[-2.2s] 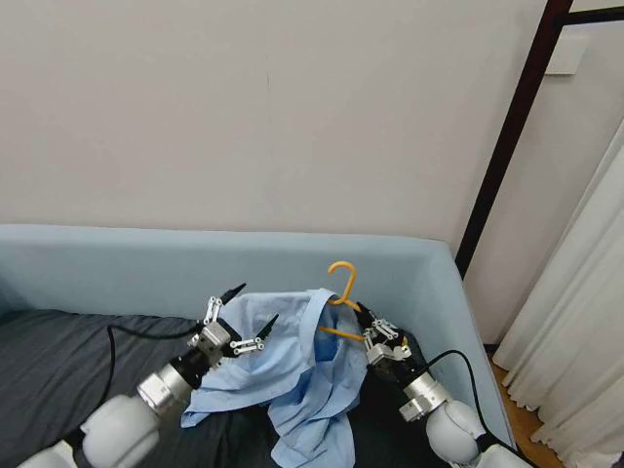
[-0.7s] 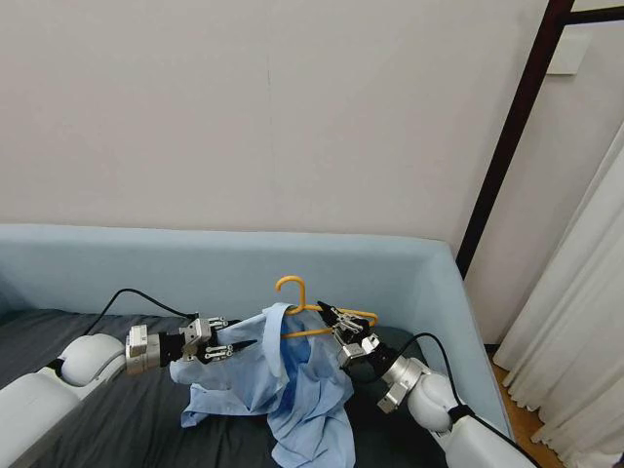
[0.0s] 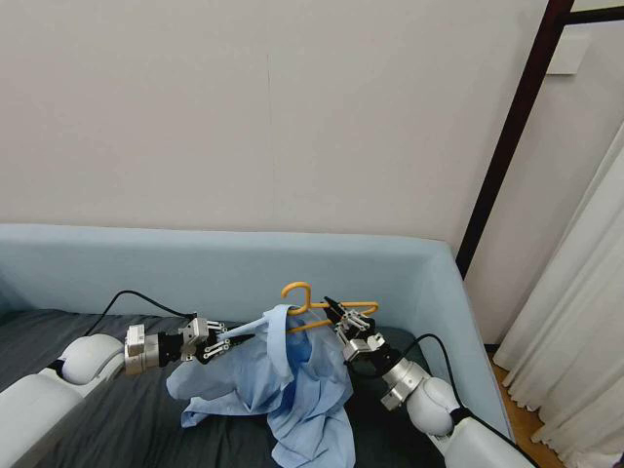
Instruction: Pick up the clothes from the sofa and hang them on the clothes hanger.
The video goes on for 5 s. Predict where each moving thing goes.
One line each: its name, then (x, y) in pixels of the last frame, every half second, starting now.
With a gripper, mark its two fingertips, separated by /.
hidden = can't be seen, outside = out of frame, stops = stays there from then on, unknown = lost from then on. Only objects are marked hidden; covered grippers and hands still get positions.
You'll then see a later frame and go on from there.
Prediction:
light blue shirt: (275, 383) (273, 380) (270, 374) (270, 374) (269, 374) (269, 373) (274, 371) (283, 364) (287, 357) (289, 354) (293, 347)
orange clothes hanger: (297, 316) (290, 306) (288, 297) (288, 296) (288, 295) (288, 293) (292, 292) (295, 290) (291, 290) stops
robot's left gripper: (249, 331)/(249, 333) (245, 321)/(246, 324) (245, 312)/(246, 314) (243, 308)/(244, 310) (242, 310)/(243, 312) (244, 309)/(245, 311) (248, 305)/(249, 307) (251, 311)/(252, 313) (246, 305)/(247, 308) stops
robot's right gripper: (332, 297)/(328, 302) (344, 298)/(321, 317) (353, 347)/(330, 349) (342, 361)/(323, 368) (335, 363)/(319, 369) (329, 360)/(325, 362) (336, 339)/(336, 339) (371, 284)/(371, 284) (372, 268)/(372, 268) (382, 265)/(382, 265) (375, 248)/(375, 248)

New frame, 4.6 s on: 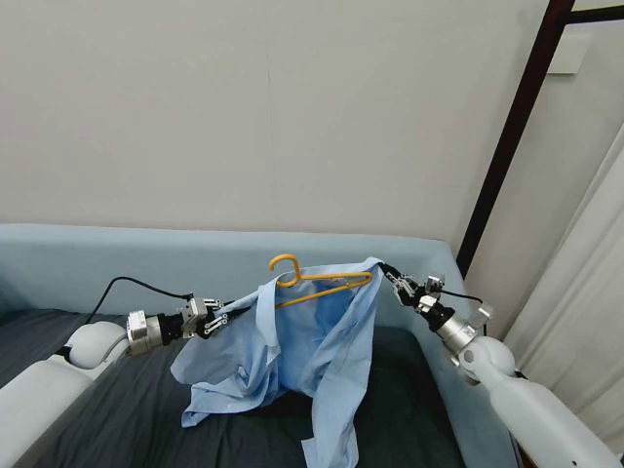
light blue shirt: (289, 353) (294, 346) (297, 359) (302, 356) (304, 355) (305, 353) (298, 339) (308, 339) (319, 353) (330, 367) (334, 370)
orange clothes hanger: (289, 292) (291, 292) (304, 303) (306, 294) (307, 296) (306, 292) (296, 267) (303, 263) (318, 286) (333, 309) (339, 314)
robot's left gripper: (245, 304)/(246, 307) (243, 303)/(244, 305) (263, 319)/(264, 321) (265, 311)/(266, 313) (264, 308)/(265, 310) (262, 305)/(263, 307) (250, 277)/(250, 279) (251, 263)/(251, 266) (287, 298)/(287, 301) (292, 310)/(292, 313) (292, 308)/(292, 311)
robot's right gripper: (382, 263)/(382, 263) (369, 249)/(369, 249) (332, 292)/(332, 292) (323, 331)/(323, 331) (319, 366)/(319, 366) (321, 373)/(317, 383) (381, 307)/(373, 341) (409, 238)/(394, 272) (396, 308)/(392, 344) (392, 323)/(389, 342) (391, 339)/(391, 342)

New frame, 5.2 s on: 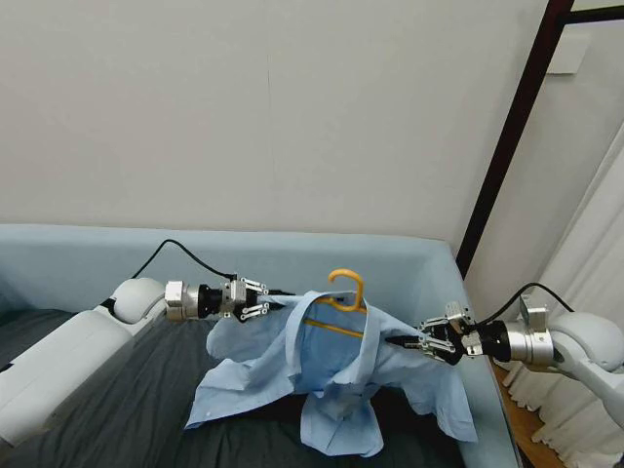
light blue shirt: (334, 369) (331, 323) (368, 307) (402, 300) (417, 326) (407, 334) (407, 329) (411, 321) (414, 314) (421, 305) (449, 277)
orange clothes hanger: (338, 312) (349, 253) (387, 222) (415, 200) (402, 216) (392, 230) (394, 223) (399, 214) (405, 205) (417, 198) (480, 173)
robot's left gripper: (292, 297)/(292, 301) (249, 226)/(260, 249) (245, 253)/(267, 285) (284, 293)/(312, 319) (332, 282)/(355, 307) (364, 278)/(380, 299) (371, 287)/(374, 293) (363, 261)/(363, 261) (372, 268)/(372, 268) (322, 285)/(335, 301) (234, 320)/(266, 334)
robot's right gripper: (391, 335)/(391, 338) (400, 281)/(400, 283) (420, 259)/(419, 260) (447, 246)/(446, 246) (439, 270)/(439, 271) (430, 281)/(429, 281) (430, 275)/(430, 275) (435, 265)/(434, 265) (443, 256)/(442, 256) (451, 256)/(450, 256) (490, 238)/(489, 238)

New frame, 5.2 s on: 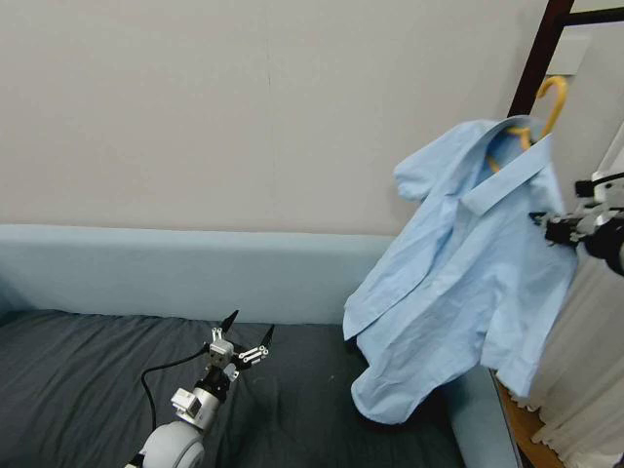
light blue shirt: (465, 261) (536, 244) (540, 255) (524, 236) (523, 216) (527, 197) (526, 188) (519, 195) (528, 192) stops
orange clothes hanger: (519, 158) (617, 138) (615, 152) (597, 116) (590, 94) (585, 76) (580, 64) (576, 64) (584, 66) (585, 68) (580, 69)
robot's left gripper: (238, 313)/(271, 326) (242, 302)/(275, 313) (244, 298)/(278, 309) (236, 301)/(269, 311) (235, 301)/(269, 311) (234, 302)/(267, 312) (233, 302)/(267, 311) (231, 306)/(266, 315) (216, 302)/(254, 304) (167, 343)/(212, 337) (197, 360)/(240, 355)
robot's right gripper: (538, 213)/(537, 213) outside (618, 209)/(617, 209) (587, 170)/(586, 170) (588, 97)/(586, 97) (583, 93)/(582, 93) (569, 111)/(568, 111) (570, 86)/(548, 84) (509, 129)/(464, 136) (449, 279)/(410, 286) (500, 346)/(453, 342)

